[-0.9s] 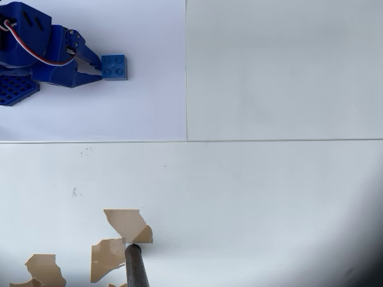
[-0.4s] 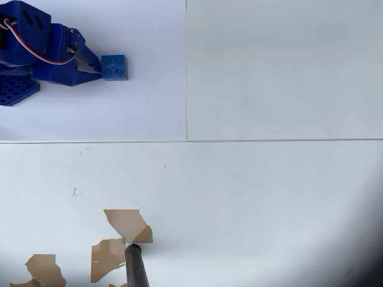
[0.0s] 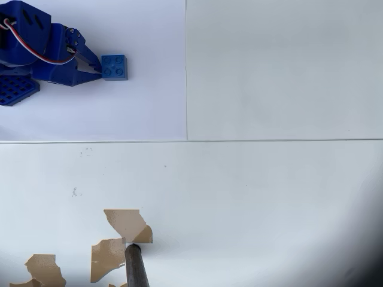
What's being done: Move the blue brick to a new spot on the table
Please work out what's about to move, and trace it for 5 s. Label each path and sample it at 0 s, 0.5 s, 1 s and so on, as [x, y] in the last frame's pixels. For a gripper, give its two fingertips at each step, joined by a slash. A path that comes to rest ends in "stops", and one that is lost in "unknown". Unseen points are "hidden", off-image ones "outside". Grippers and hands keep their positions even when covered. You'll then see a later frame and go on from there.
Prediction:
blue brick: [114, 68] [114, 68] [114, 68] [114, 68] [114, 68] [114, 68] [116, 68] [119, 71] [125, 111] [82, 173] [43, 191]
gripper: [103, 75]/[103, 75] [103, 75]/[103, 75] [103, 75]/[103, 75] [102, 77]/[102, 77] [95, 69]/[98, 61] [102, 83]/[106, 44] [107, 83]/[111, 45] [121, 80]/[123, 64] [126, 117]/[135, 103] [76, 188]/[92, 184] [39, 193]/[55, 192]

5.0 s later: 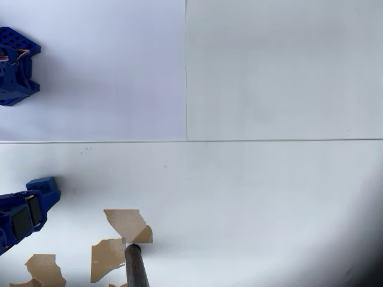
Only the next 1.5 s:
gripper: [39, 193]/[55, 192] [48, 201]/[79, 194] [94, 79]/[96, 73] [98, 80]/[99, 77]

